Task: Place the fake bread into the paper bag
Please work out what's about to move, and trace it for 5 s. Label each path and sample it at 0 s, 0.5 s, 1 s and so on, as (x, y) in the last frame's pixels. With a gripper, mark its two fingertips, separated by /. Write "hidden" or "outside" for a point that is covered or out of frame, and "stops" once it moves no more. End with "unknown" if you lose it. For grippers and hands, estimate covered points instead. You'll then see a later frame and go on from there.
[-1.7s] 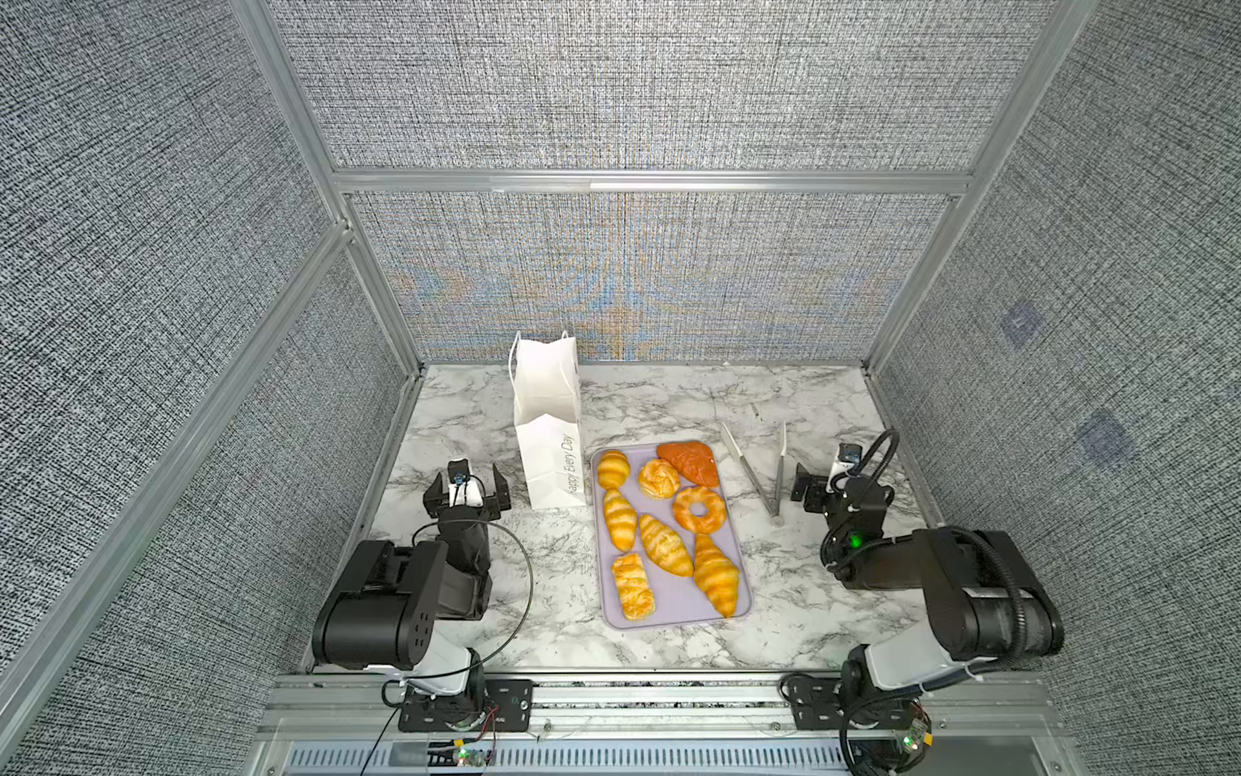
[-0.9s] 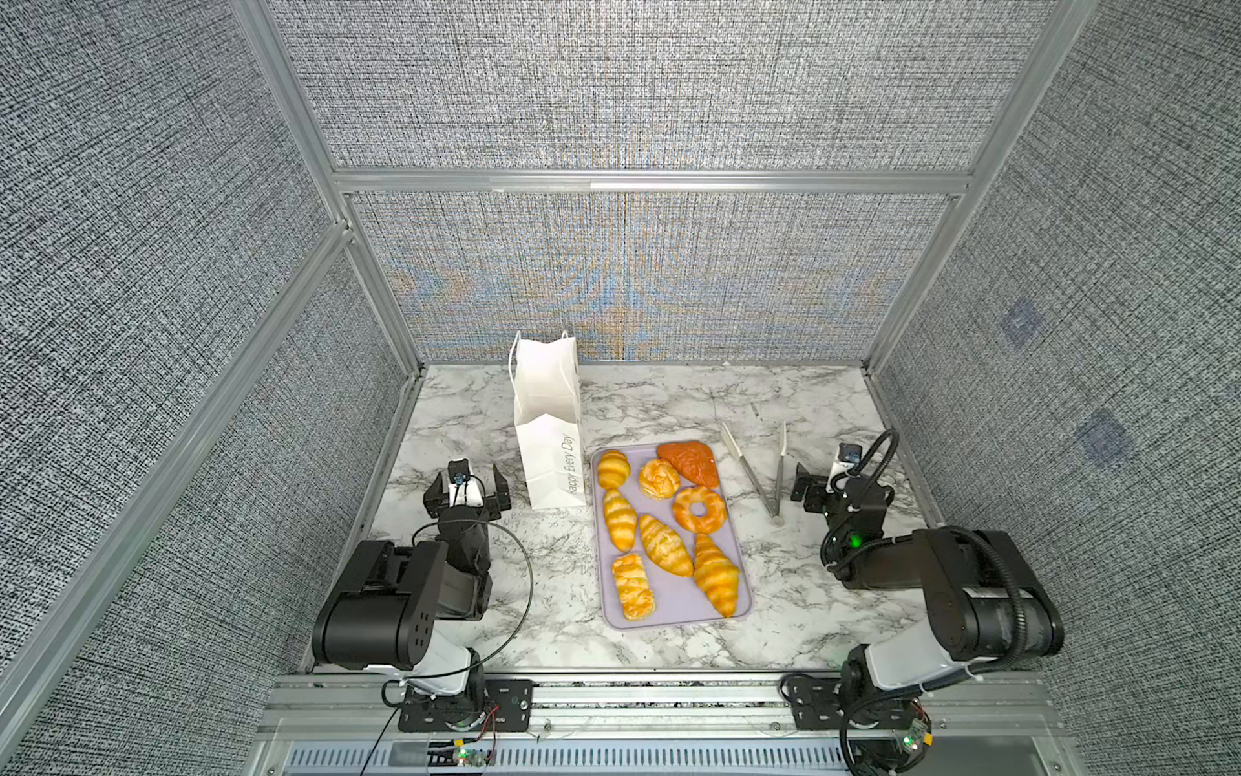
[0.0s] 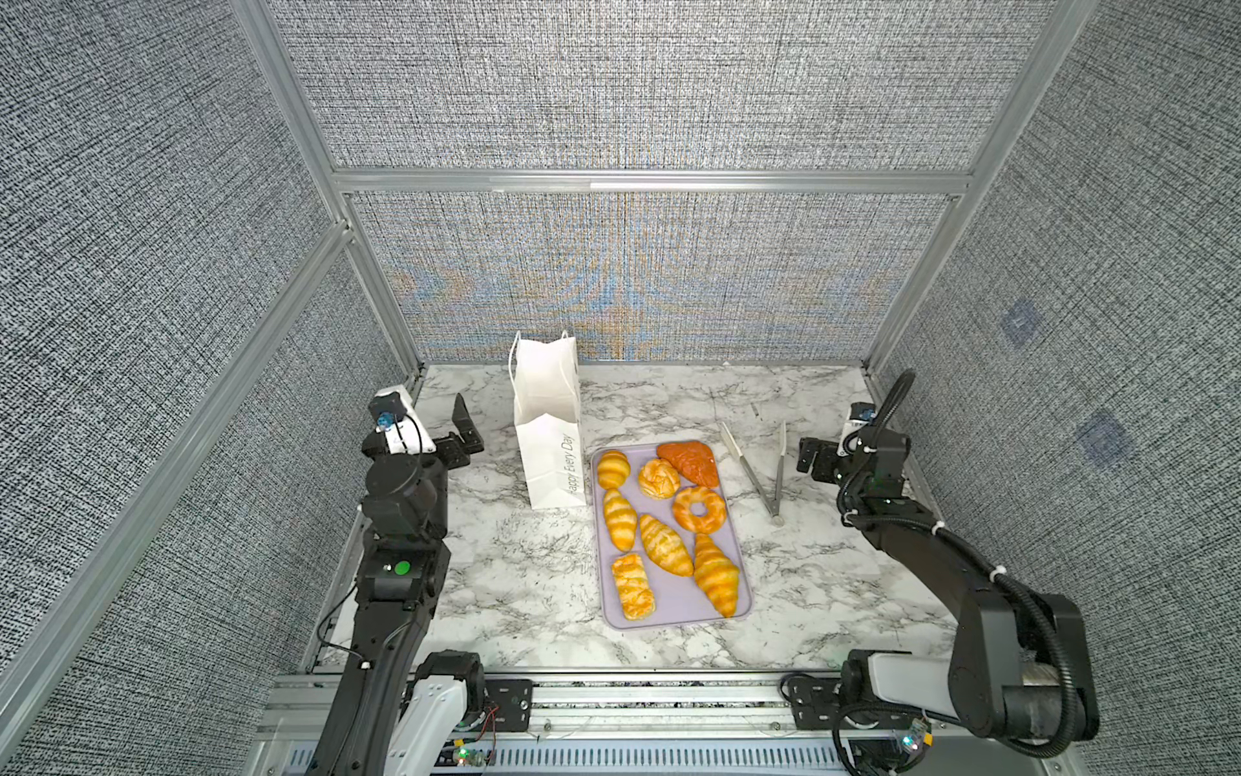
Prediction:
white paper bag: (549, 423) (549, 423) (549, 423) (549, 423) (542, 424) (528, 428) stops
tongs with white slotted tips: (762, 469) (762, 469) (762, 469) (762, 469) (762, 469) (762, 469) (762, 469) (762, 469) (762, 469) (766, 464) (763, 433)
left gripper: (388, 404)/(460, 394) (438, 399)/(488, 392) (488, 395)/(516, 391) (512, 392)/(526, 389) (510, 388)/(519, 386) (493, 388)/(503, 386) (478, 392)/(494, 387) (464, 394)/(499, 388) (467, 402)/(526, 394) (527, 401)/(585, 389) (591, 385)/(639, 377)
right gripper: (801, 440)/(845, 438) (798, 449)/(833, 444) (796, 458)/(820, 450) (791, 464)/(809, 452) (787, 466)/(803, 452) (786, 466)/(802, 452) (782, 466)/(798, 452) (774, 463)/(791, 447) (767, 460)/(786, 446) (770, 464)/(787, 453) (767, 442)/(781, 433)

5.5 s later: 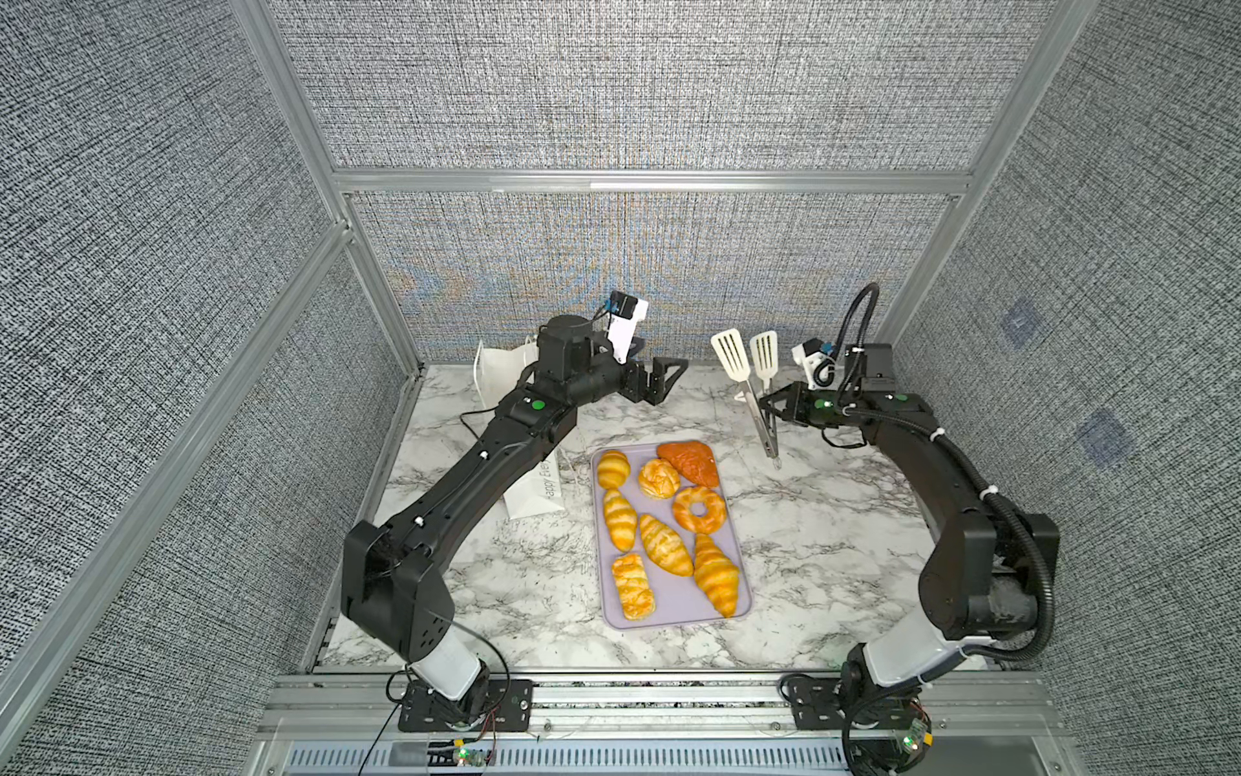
tongs with white slotted tips: (754, 386) (737, 376) (725, 372) (720, 372) (722, 374) (725, 372) (729, 366) (734, 364) stops
left gripper: (655, 361)/(688, 363) (700, 355)/(719, 369) (715, 365)/(726, 373) (722, 370)/(729, 374) (726, 372)/(732, 376) (729, 369)/(735, 372) (733, 362)/(739, 366) (736, 360)/(743, 364) stops
right gripper: (758, 402)/(772, 396) (741, 392)/(750, 386) (732, 389)/(739, 384) (729, 390)/(735, 384) (729, 392)/(735, 384) (736, 393)/(743, 385) (740, 393)/(749, 388) (734, 393)/(743, 388) (727, 389)/(737, 382) stops

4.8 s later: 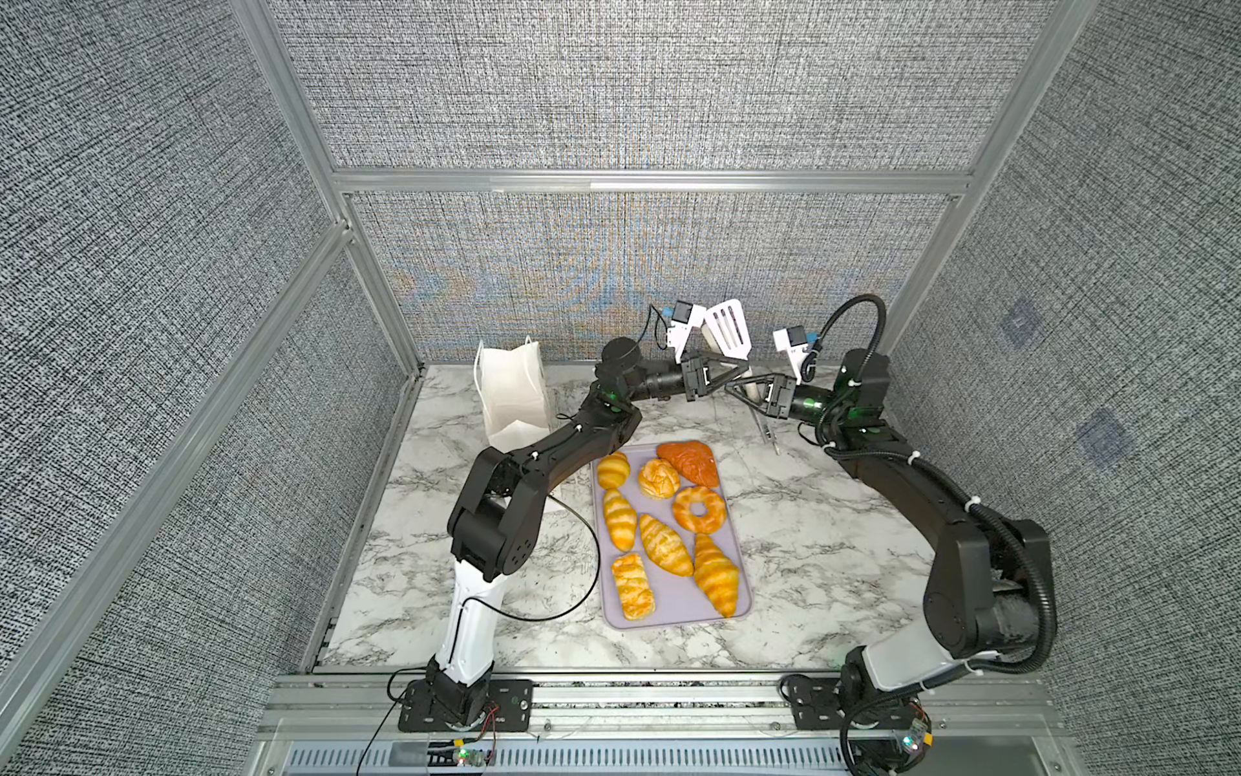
tongs with white slotted tips: (741, 365) (743, 369) (758, 384) (774, 422) (767, 458) (750, 499) (736, 531) (717, 559) (697, 579) (677, 599) (666, 609)
left gripper: (741, 361)/(750, 367) (737, 363)/(748, 372) (716, 367)/(727, 376) (715, 374)/(728, 382) (708, 400)/(729, 407) (688, 450)/(708, 452) (649, 493)/(670, 495) (625, 528)/(645, 530) (604, 547)/(623, 552) (583, 566)/(602, 573) (575, 577)/(595, 585)
right gripper: (723, 388)/(735, 380) (727, 390)/(737, 382) (743, 402)/(752, 396) (757, 443)/(769, 432) (755, 474)/(769, 460) (737, 508)/(752, 493) (726, 542)/(742, 527) (704, 567)/(720, 552) (682, 584)/(698, 568) (659, 601)/(676, 585) (647, 606)/(663, 592)

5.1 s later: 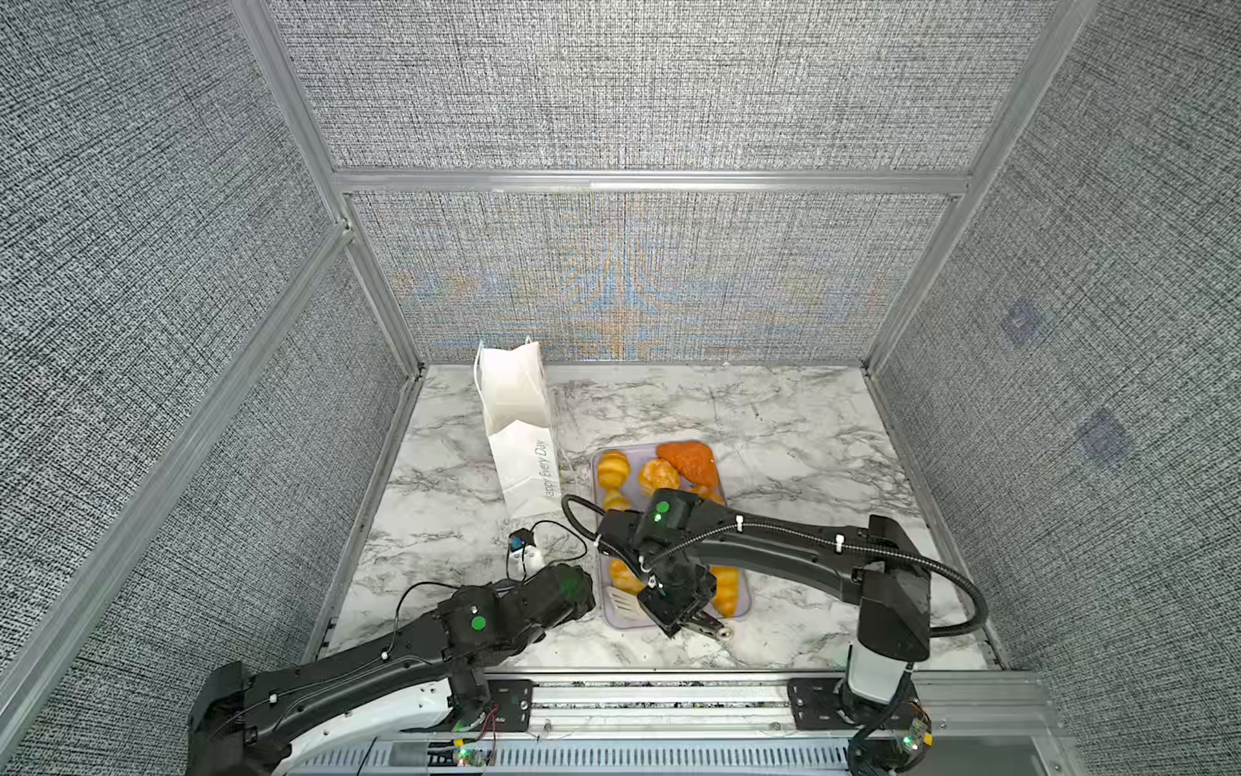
tongs with white slotted tips: (665, 609) (679, 599) (685, 590) (685, 574) (686, 558) (687, 544) (691, 538) (696, 531) (699, 527) (701, 524) (700, 516)
twisted yellow bread roll: (630, 586) (630, 584) (638, 578) (634, 560) (631, 542) (629, 526) (632, 519) (636, 512) (639, 507) (641, 503) (640, 494)
left gripper: (576, 578)/(595, 586) (582, 578)/(601, 586) (584, 572)/(603, 578) (551, 532)/(571, 538) (519, 492)/(539, 498) (493, 456)/(513, 461) (493, 436)/(510, 438) (494, 417)/(506, 415) (495, 408)/(504, 404) (496, 415)/(504, 411) (498, 420)/(506, 416)
right gripper: (646, 605)/(661, 592) (655, 598)/(667, 586) (665, 586)/(675, 576) (672, 572)/(681, 562) (679, 558)/(687, 548) (686, 546)/(693, 536) (690, 541)/(698, 532) (695, 536)/(703, 527) (699, 533)/(707, 523) stops

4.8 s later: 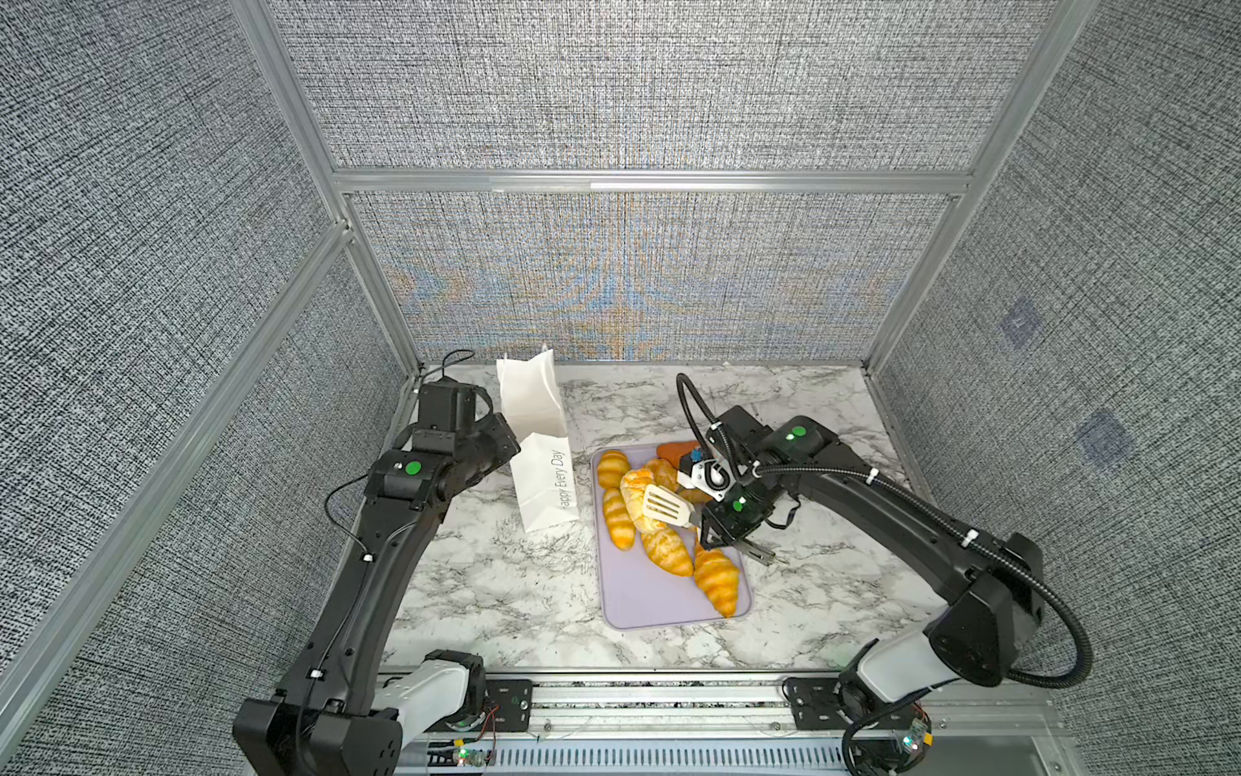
tongs with white slotted tips: (702, 522) (698, 507) (689, 482) (668, 451) (640, 433) (619, 434) (600, 432) stops
twisted yellow bread roll: (642, 501) (637, 484) (626, 453) (600, 414) (564, 392) (550, 392) (538, 391) (541, 395) (546, 385) (546, 394) (542, 403)
right gripper: (702, 530)/(710, 520) (698, 517)/(706, 508) (690, 496)/(698, 487) (668, 470)/(676, 460) (636, 456)/(644, 446) (614, 455)/(623, 445) (595, 452)/(605, 443) stops

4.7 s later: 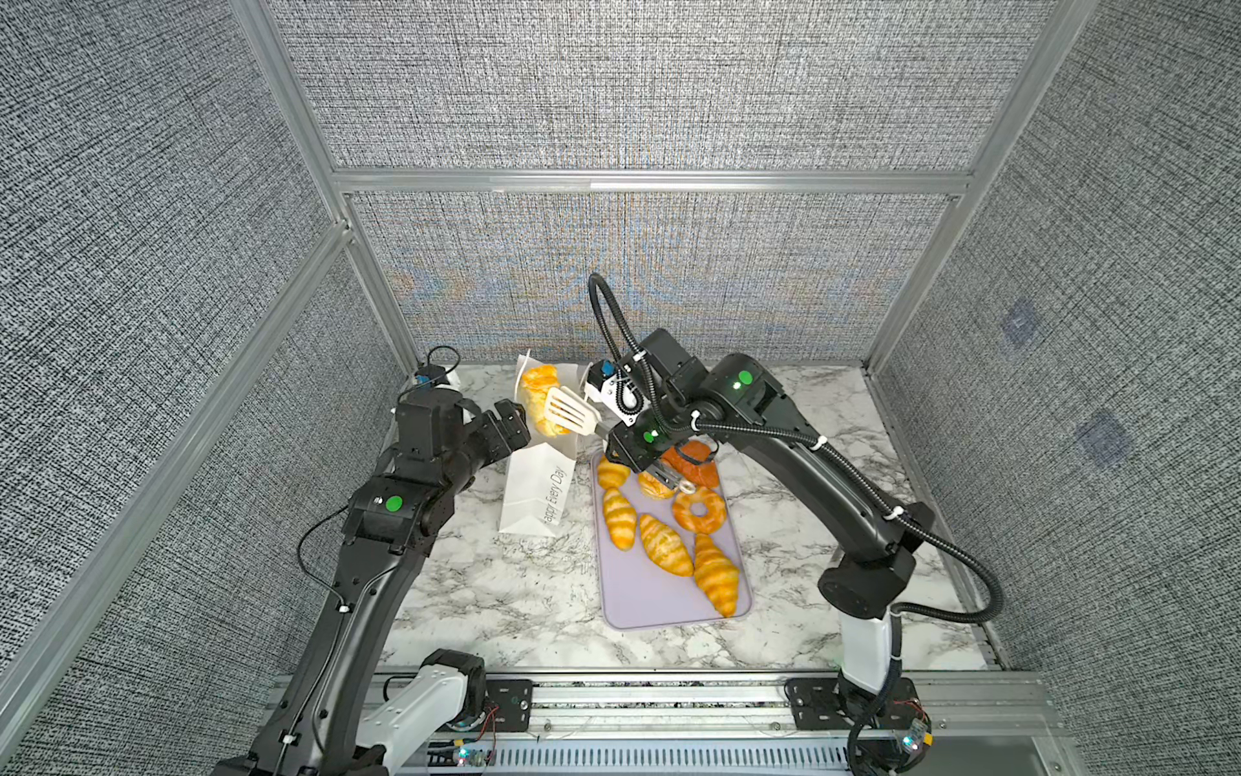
tongs with white slotted tips: (611, 435) (608, 438) (605, 440) (605, 437) (620, 437) (677, 473) (735, 528) (772, 575) (766, 604) (752, 607) (752, 601)
twisted yellow bread roll: (545, 400) (541, 406) (538, 418) (541, 460) hidden hidden hidden hidden hidden hidden hidden
left gripper: (506, 405)/(516, 404) (504, 410)/(514, 408) (502, 414)/(512, 412) (501, 423)/(514, 421) (514, 436)/(534, 434) (541, 462)/(566, 458) (591, 519)/(616, 511) (618, 572)/(647, 556) (632, 585)/(659, 572) stops
right gripper: (605, 452)/(615, 442) (600, 453)/(611, 442) (595, 454)/(607, 442) (595, 454)/(611, 440) (611, 457)/(629, 441) (671, 493)/(688, 477) (722, 542)/(741, 525) (754, 582)/(773, 565) (748, 607)/(766, 590) (735, 607)/(752, 589) (732, 601)/(746, 585)

